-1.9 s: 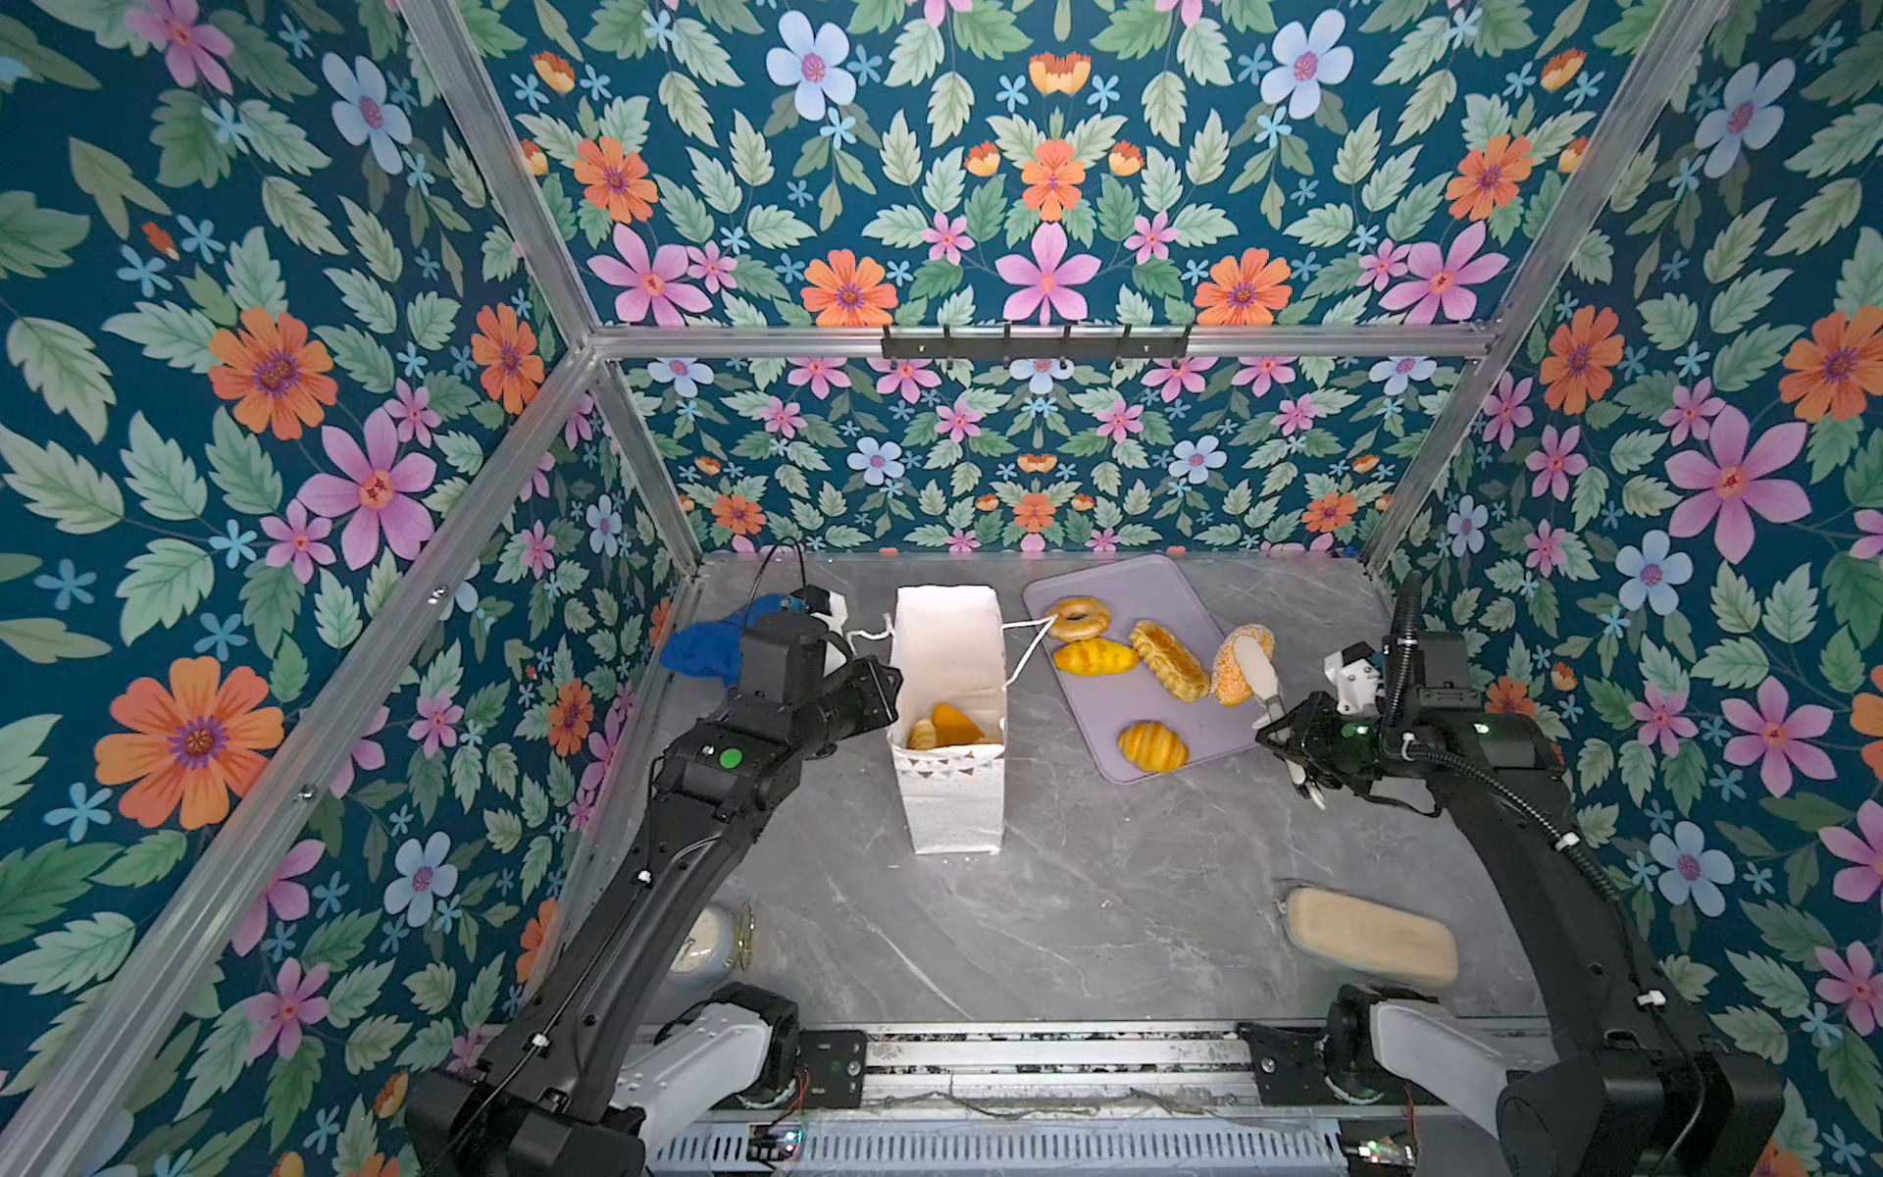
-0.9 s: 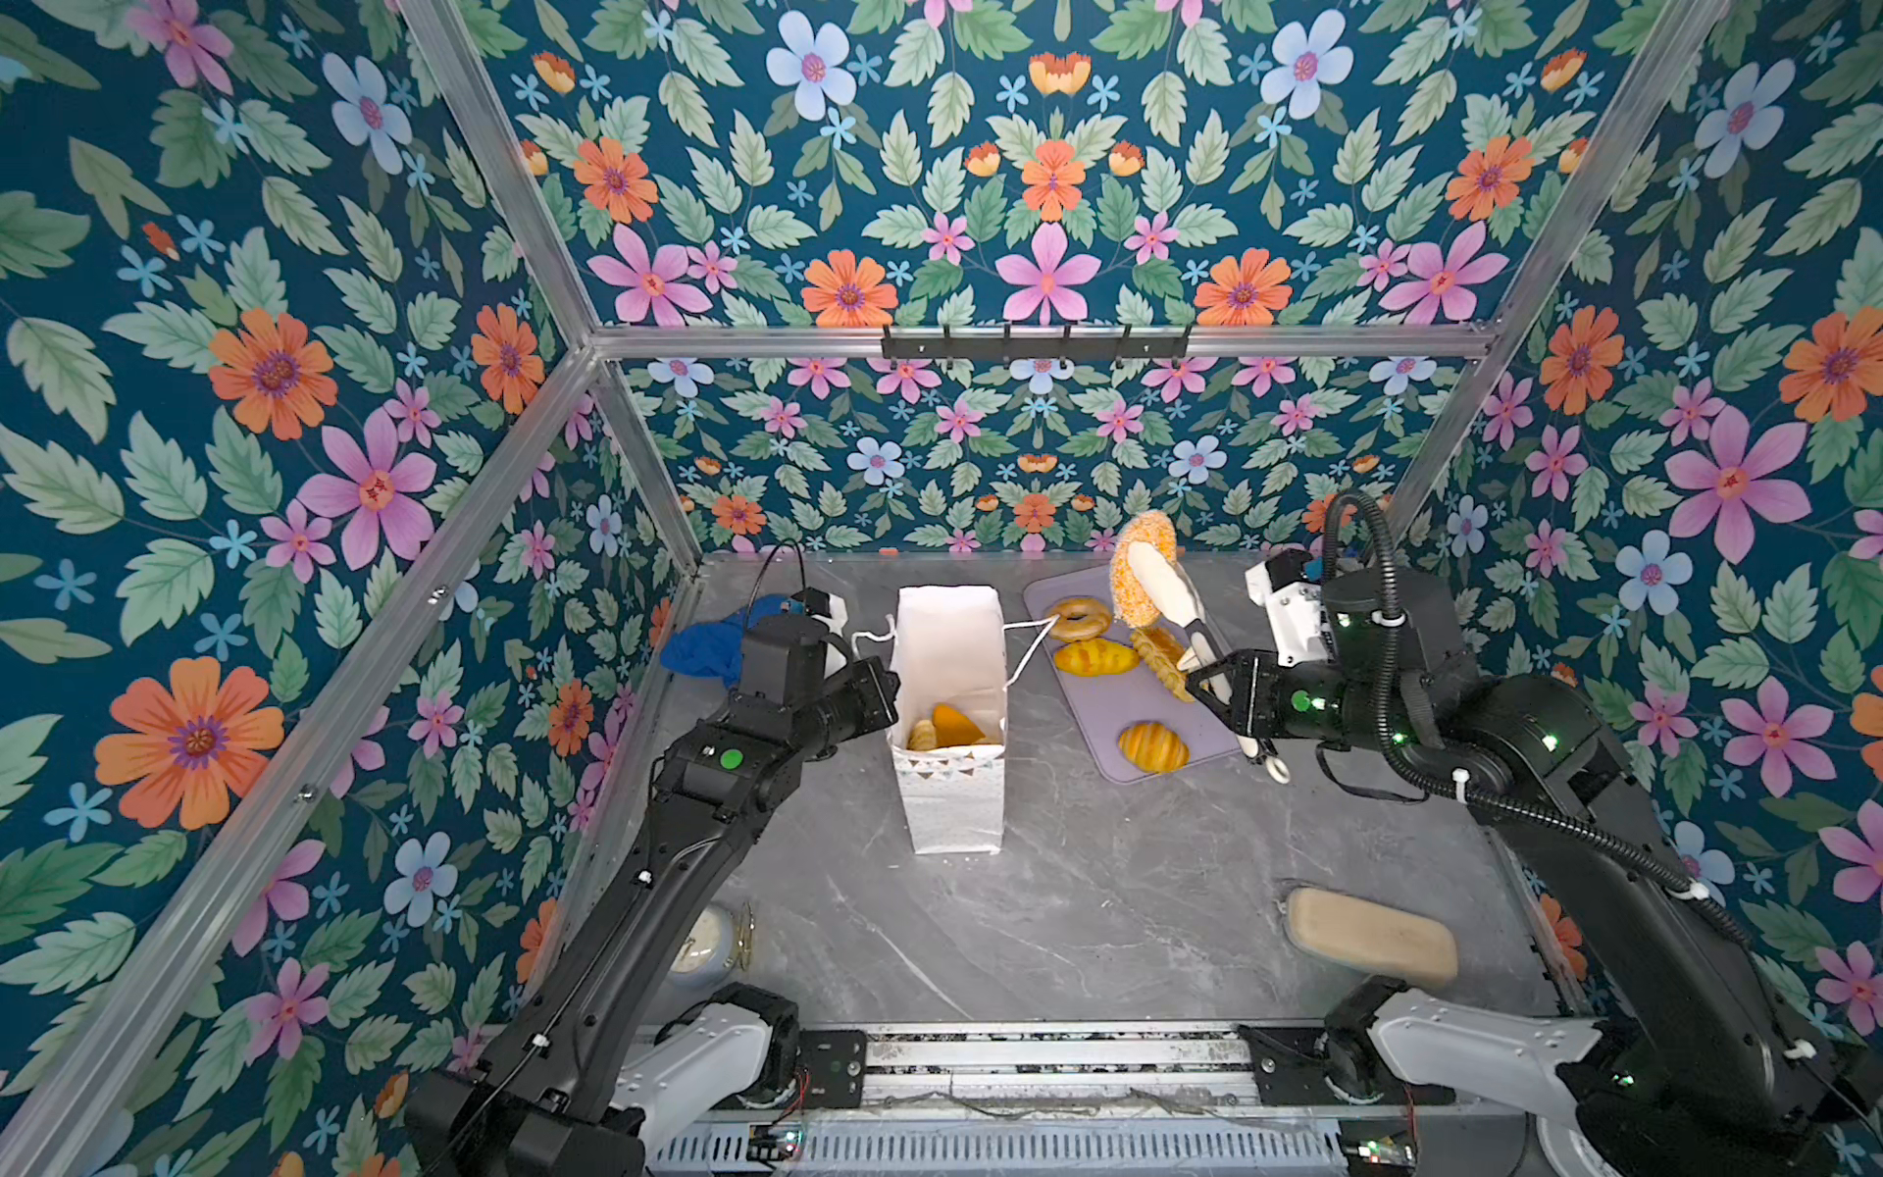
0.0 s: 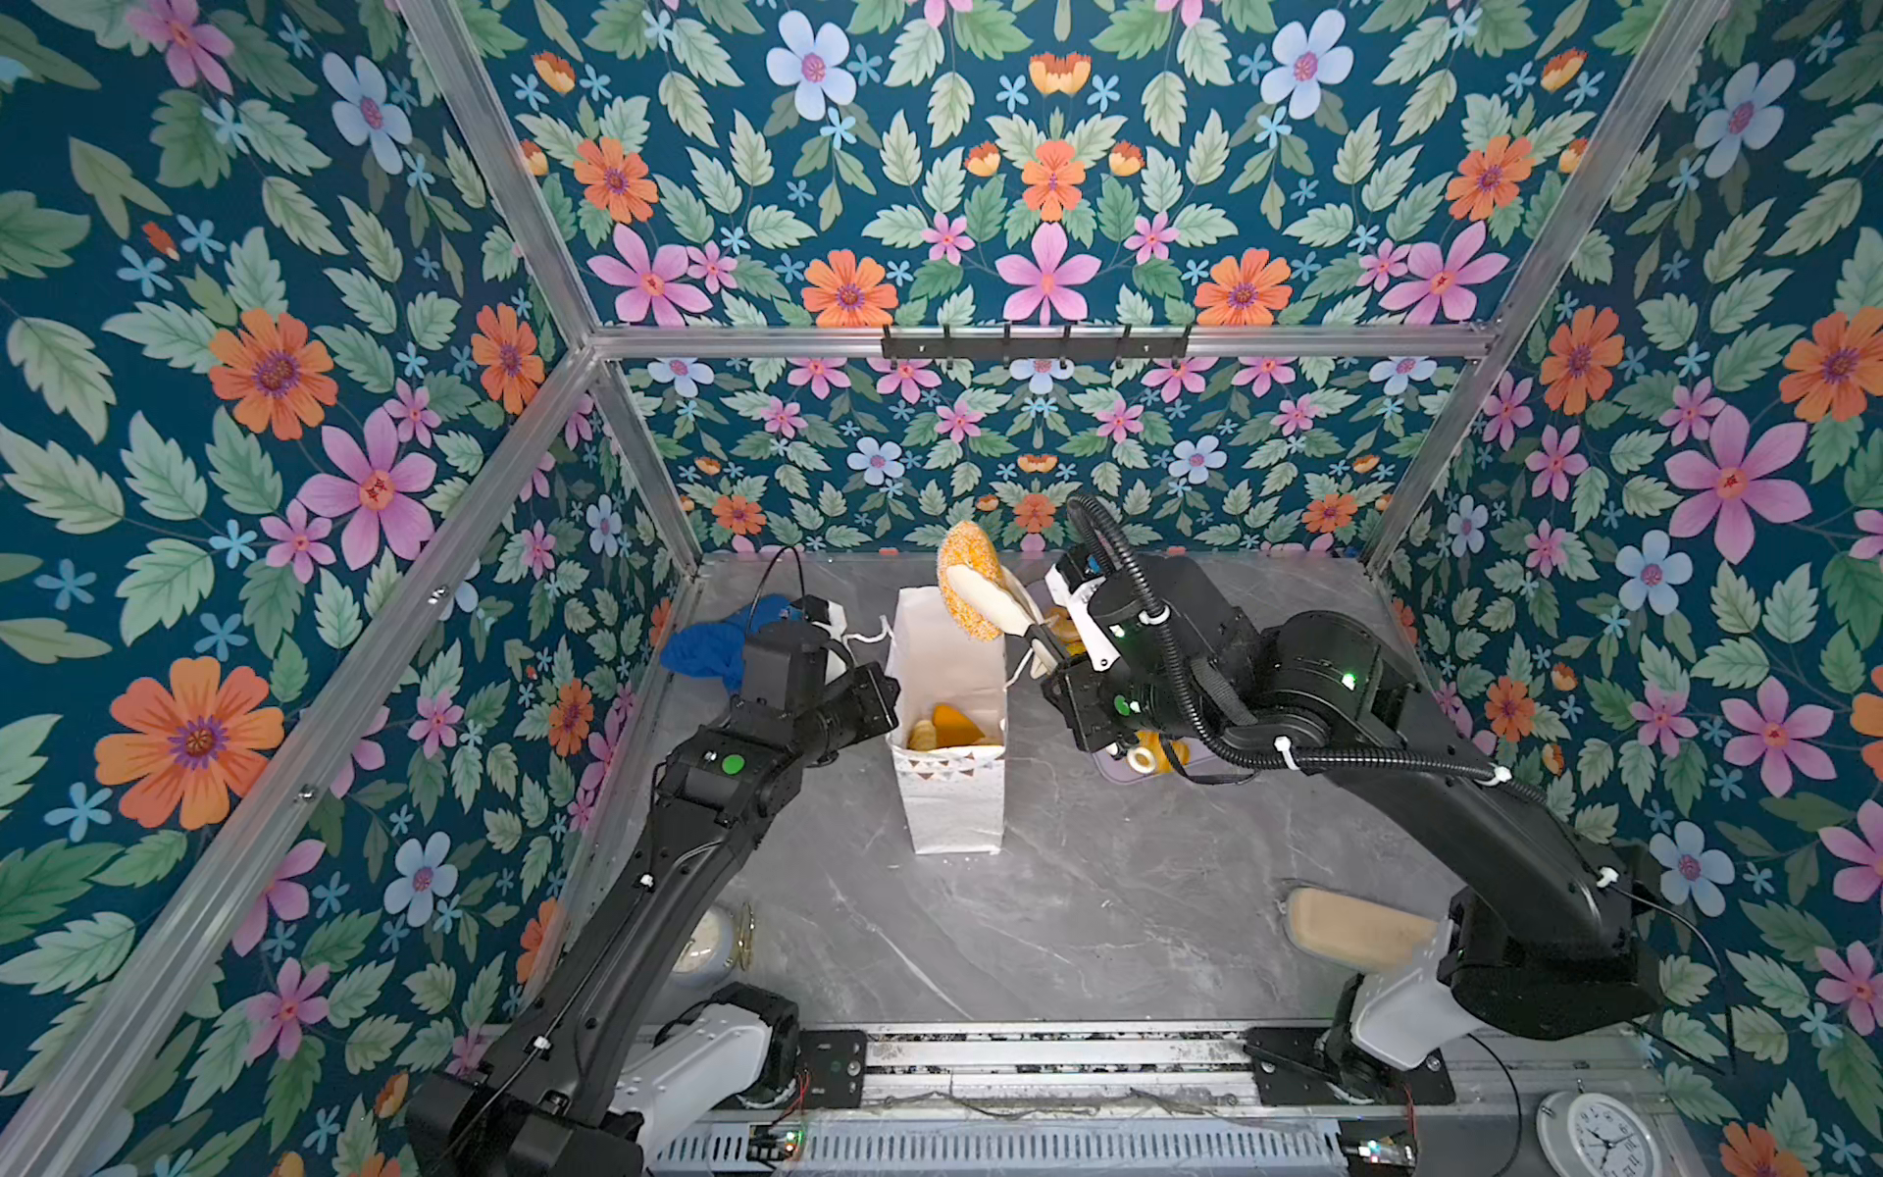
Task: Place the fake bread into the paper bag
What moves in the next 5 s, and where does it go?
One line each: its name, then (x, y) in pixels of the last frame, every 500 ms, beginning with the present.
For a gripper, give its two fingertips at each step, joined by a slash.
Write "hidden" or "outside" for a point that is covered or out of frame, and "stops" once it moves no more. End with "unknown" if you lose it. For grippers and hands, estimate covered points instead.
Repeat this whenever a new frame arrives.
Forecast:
oval sesame bread: (968, 580) (956, 612) (954, 636) (961, 671) (968, 714) stops
white-tipped tongs: (1041, 659) (1024, 683) (1018, 697) (1018, 699) (1037, 687) (1084, 661) (1177, 649) (1230, 695) (1201, 702) (1180, 700) (1174, 689)
robot's right gripper: (1048, 686)/(1068, 678) (1031, 707)/(1050, 697) (1026, 727)/(1046, 716) (1020, 733)/(1052, 716) (1022, 730)/(1052, 713) (1056, 695)/(1086, 681) (1177, 665)/(1212, 659) (1216, 725)/(1248, 725) (1192, 746)/(1222, 743) (1191, 738)/(1223, 731) (1190, 730)/(1223, 721)

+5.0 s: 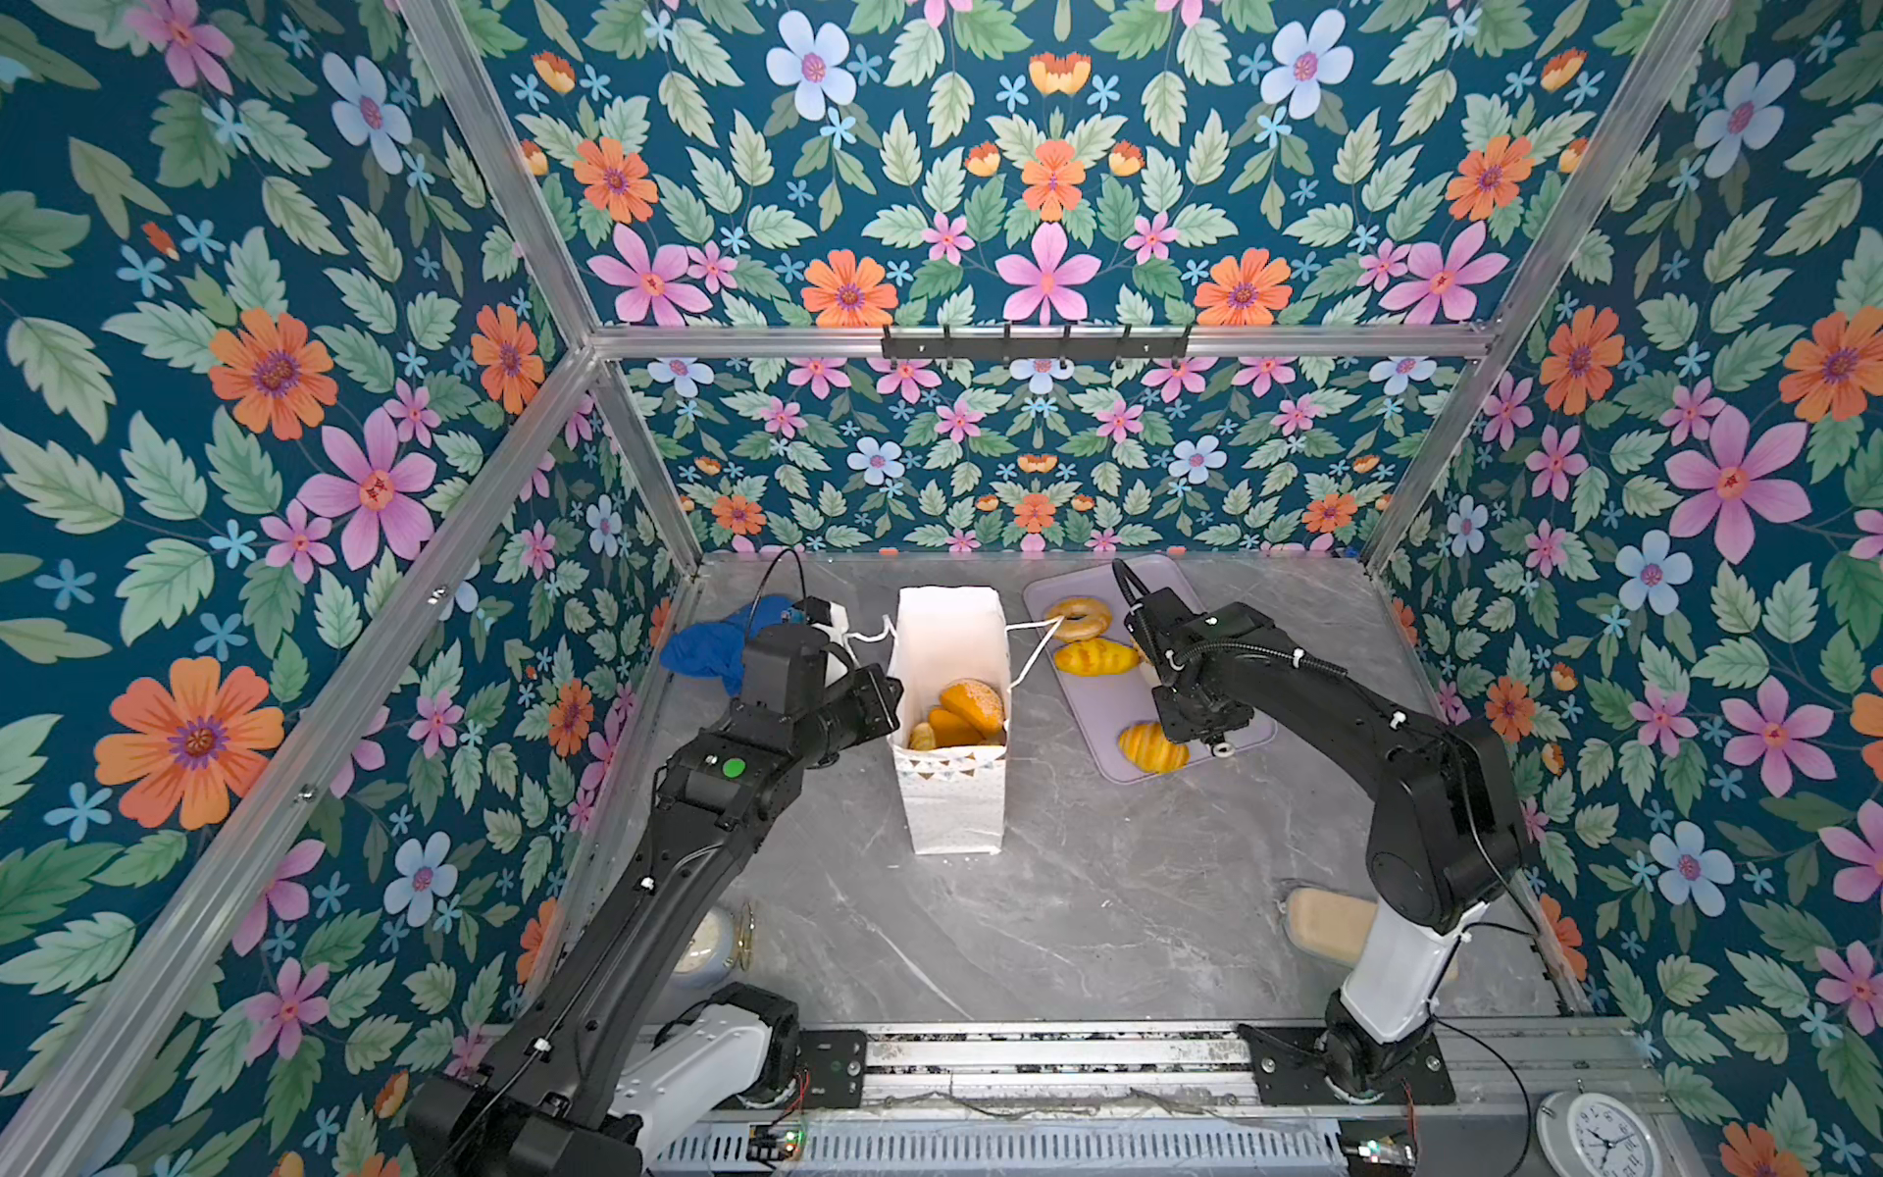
long ridged bread: hidden hidden hidden hidden hidden hidden (1168, 603) (1165, 586) (1171, 565) (1148, 563) (1109, 560)
white-tipped tongs: (1174, 689) (1171, 680) (1169, 677) (1176, 675) (1186, 670) (1196, 669) (1203, 668) (1206, 659) (1215, 653) (1201, 657) (1172, 660)
robot's right gripper: (1190, 730)/(1223, 721) (1187, 728)/(1219, 717) (1190, 724)/(1222, 711) (1203, 721)/(1225, 714) (1208, 711)/(1225, 707) (1204, 700)/(1222, 697) (1198, 692)/(1216, 691) (1196, 682)/(1213, 683) (1200, 673)/(1217, 676) (1184, 678)/(1199, 681) (1152, 681)/(1166, 683)

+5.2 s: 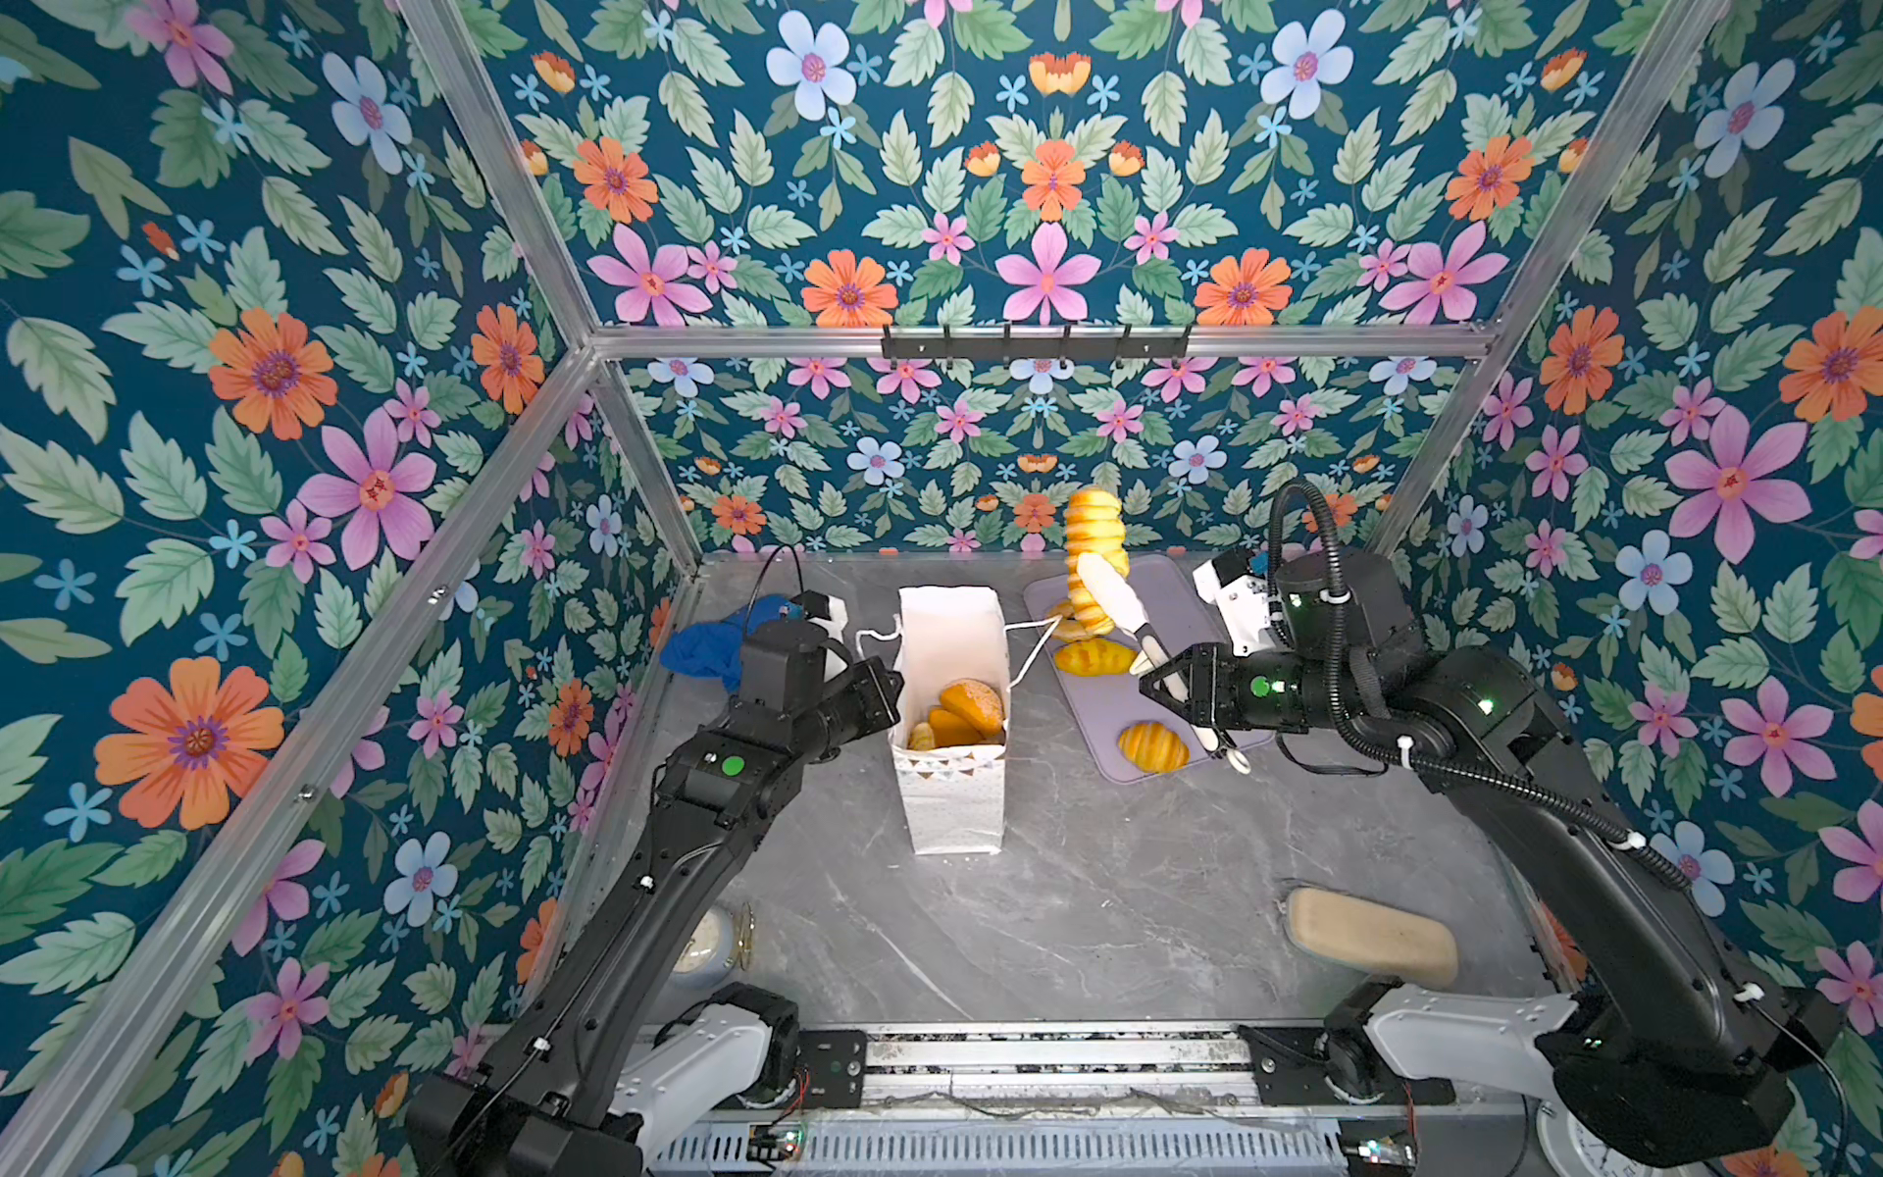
long ridged bread: (1095, 562) (1046, 573) (1000, 572) (965, 587) (956, 628) (958, 651) (952, 686) (946, 724) stops
white-tipped tongs: (1159, 662) (1117, 673) (1080, 674) (1047, 683) (1027, 710) (1024, 724) (1024, 723) (1027, 710) (1050, 686) (1121, 668) (1213, 680)
robot's right gripper: (1143, 684)/(1158, 685) (1108, 697)/(1123, 697) (1070, 693)/(1086, 691) (1028, 719)/(1045, 715) (1019, 744)/(1036, 741) (1022, 757)/(1040, 754) (1015, 759)/(1046, 753) (1014, 744)/(1042, 739) (1025, 720)/(1053, 713) (1104, 681)/(1132, 676) (1199, 704)/(1227, 704)

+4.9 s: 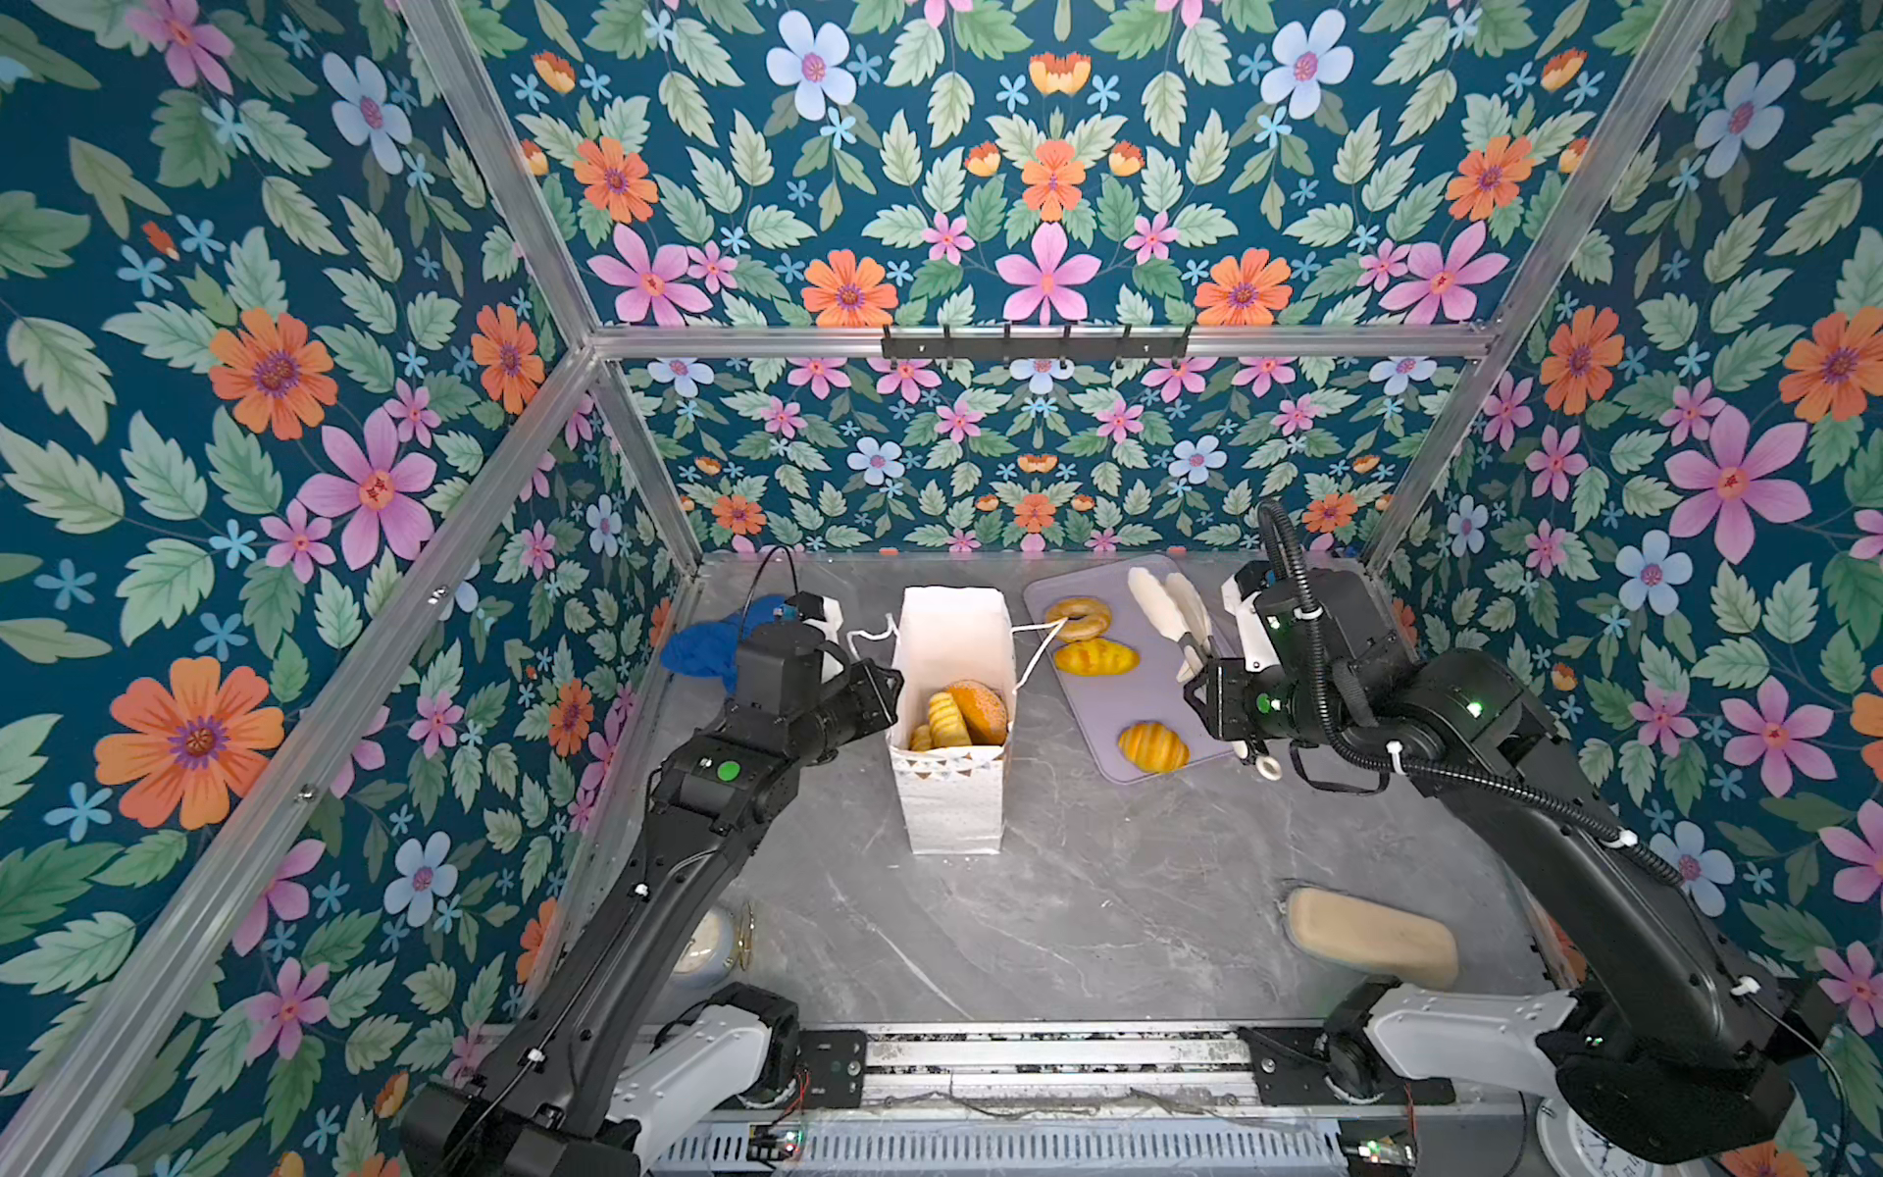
white-tipped tongs: (1209, 668) (1227, 730) (1216, 758) (1203, 781) (1175, 790) (1159, 777) (1162, 745) (1183, 727) (1186, 739) stops
robot's right gripper: (1187, 692)/(1216, 692) (1206, 757)/(1234, 758) (1210, 780)/(1238, 781) (1196, 802)/(1221, 801) (1159, 832)/(1182, 829) (1152, 815)/(1175, 811) (1151, 778)/(1172, 776) (1172, 755)/(1197, 752) (1197, 785)/(1231, 777) stops

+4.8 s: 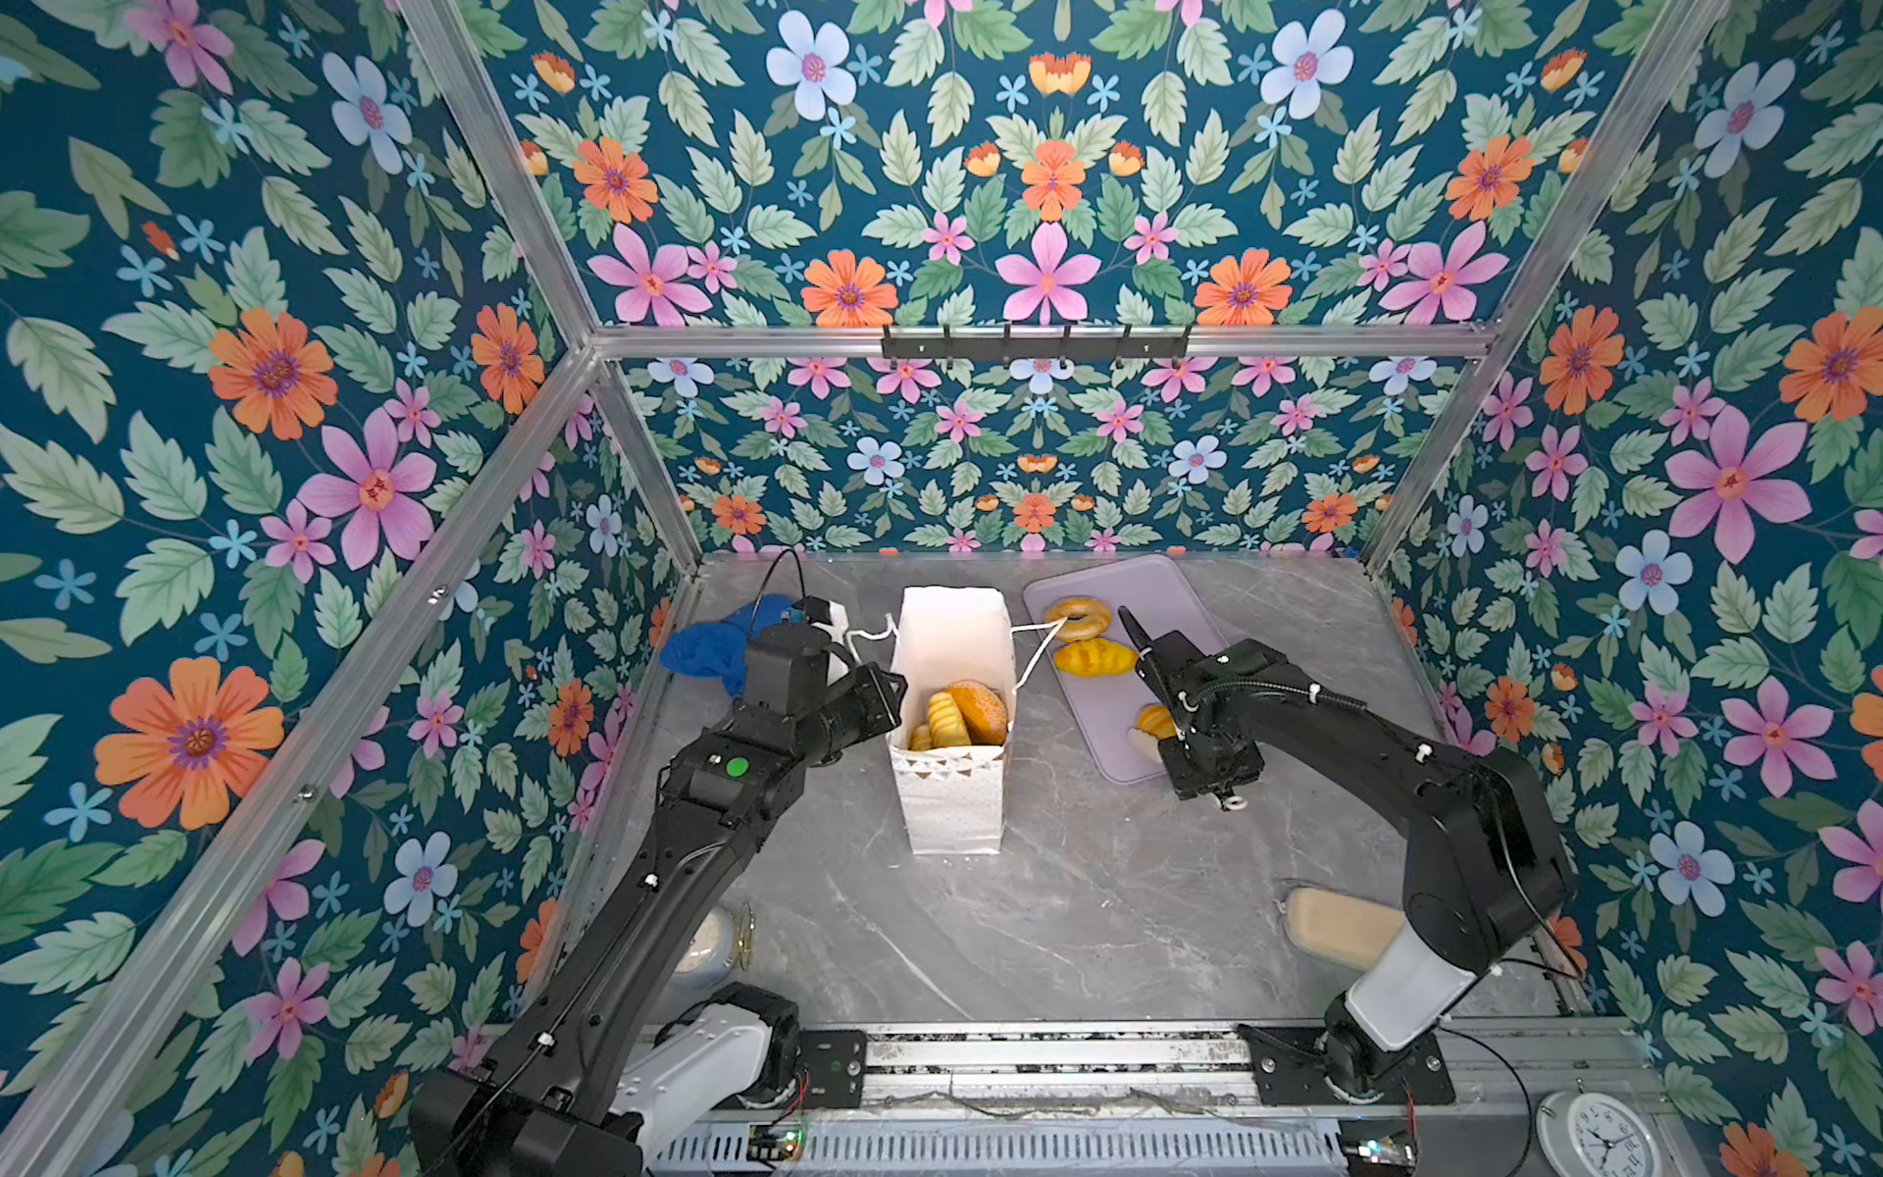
round striped bread roll: (1165, 727) (1165, 719) (1170, 703) (1186, 685) (1212, 649) (1227, 610) (1217, 575) (1151, 554) (1070, 570) (1009, 597) (976, 621)
white-tipped tongs: (1189, 753) (1189, 748) (1196, 740) (1218, 728) (1244, 706) (1259, 678) (1256, 652) (1210, 639) (1138, 651) (1079, 670) (1042, 684)
robot's right gripper: (1189, 793)/(1224, 783) (1189, 785)/(1217, 777) (1198, 768)/(1223, 762) (1214, 755)/(1238, 754) (1236, 729)/(1256, 737) (1241, 696)/(1259, 705) (1238, 671)/(1254, 680) (1189, 660)/(1204, 665) (1115, 680)/(1131, 680) (1059, 698)/(1077, 695) (1032, 715)/(1052, 711)

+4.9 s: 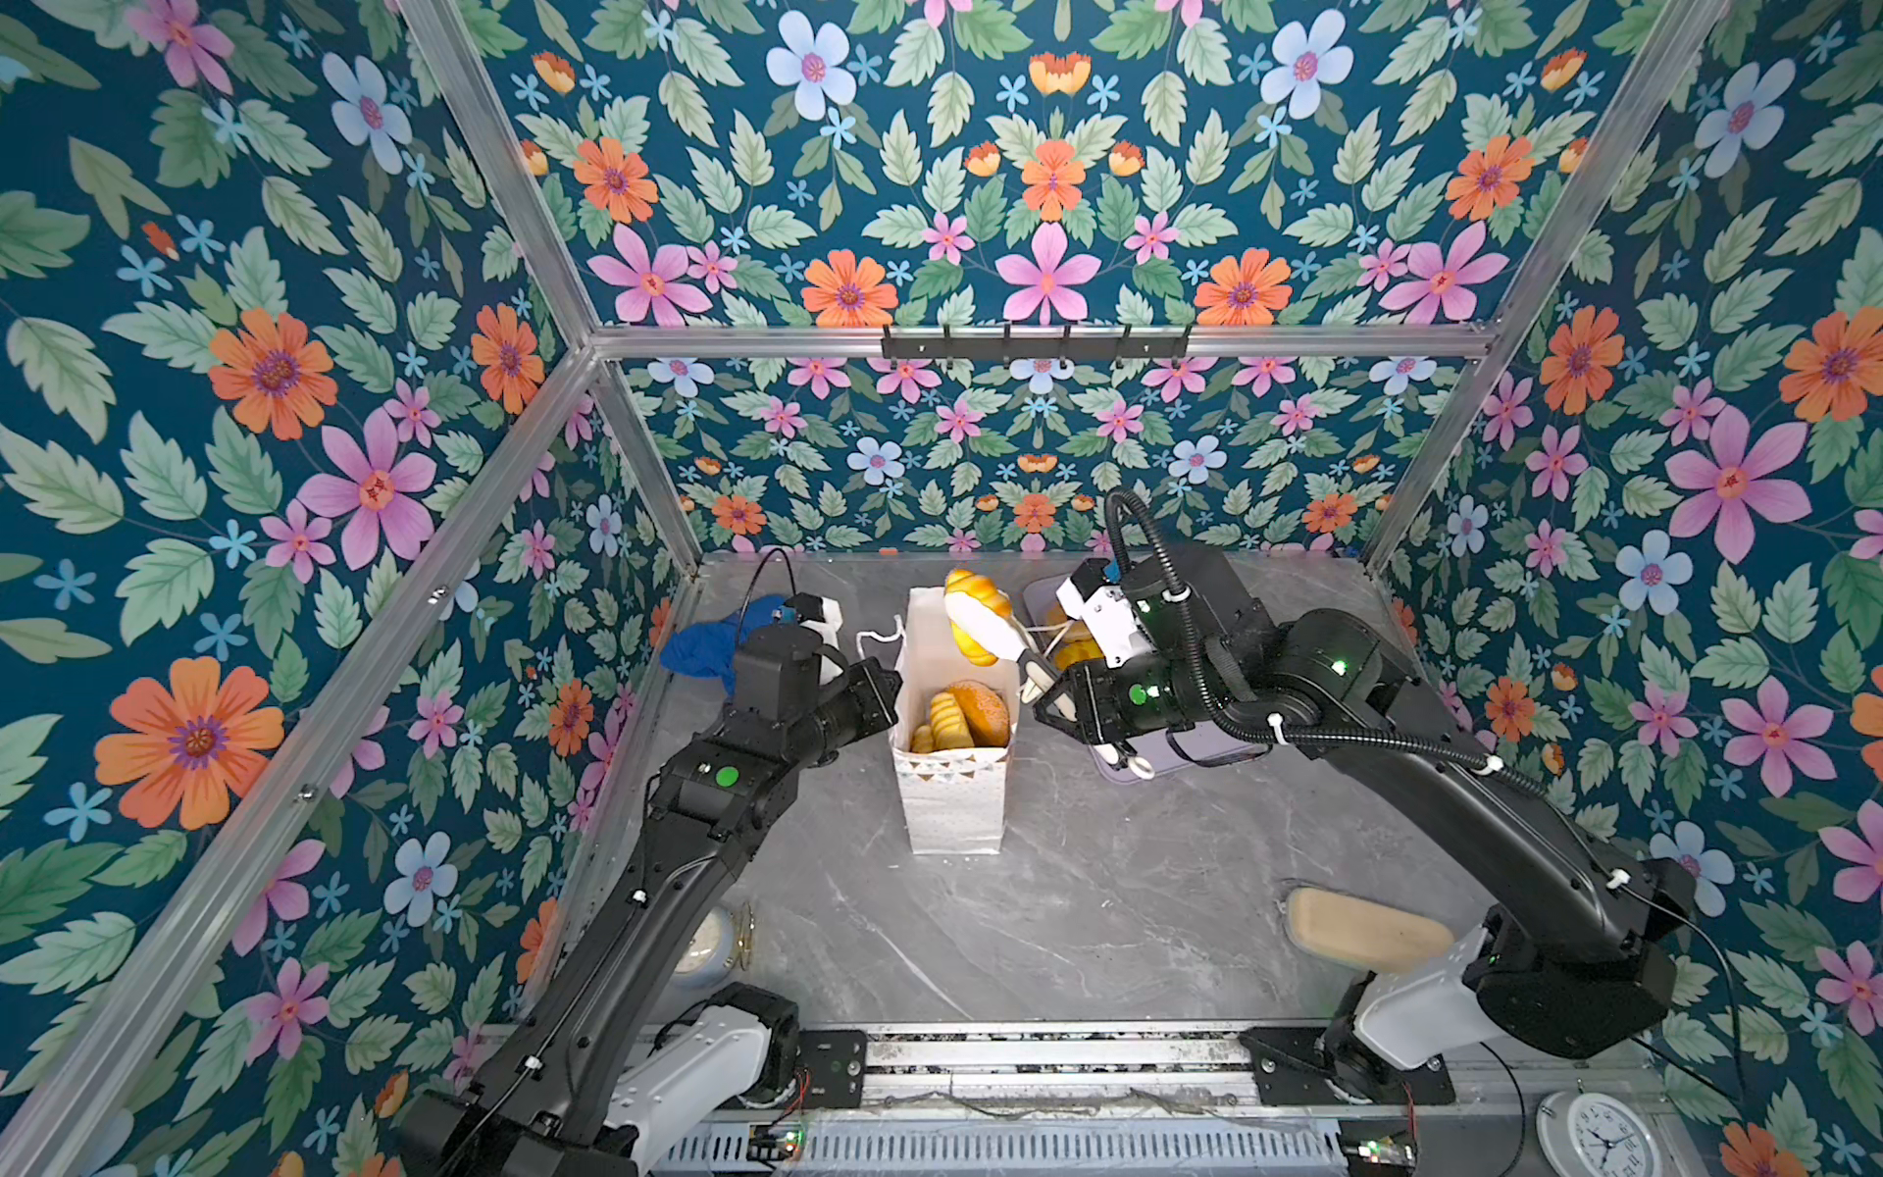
round striped bread roll: (977, 618) (970, 631) (964, 644) (952, 696) (943, 726) stops
white-tipped tongs: (1045, 683) (1034, 689) (1027, 694) (1027, 691) (1076, 653) (1152, 632) (1200, 638) (1193, 644) (1188, 638) (1182, 633) (1167, 633)
robot's right gripper: (1037, 711)/(1056, 707) (1025, 724)/(1046, 719) (1017, 728)/(1045, 720) (1017, 726)/(1052, 717) (1036, 703)/(1071, 693) (1153, 652)/(1187, 652) (1183, 665)/(1210, 676) (1167, 666)/(1192, 677) (1164, 661)/(1189, 674) (1157, 656)/(1181, 669) (1141, 657)/(1163, 669)

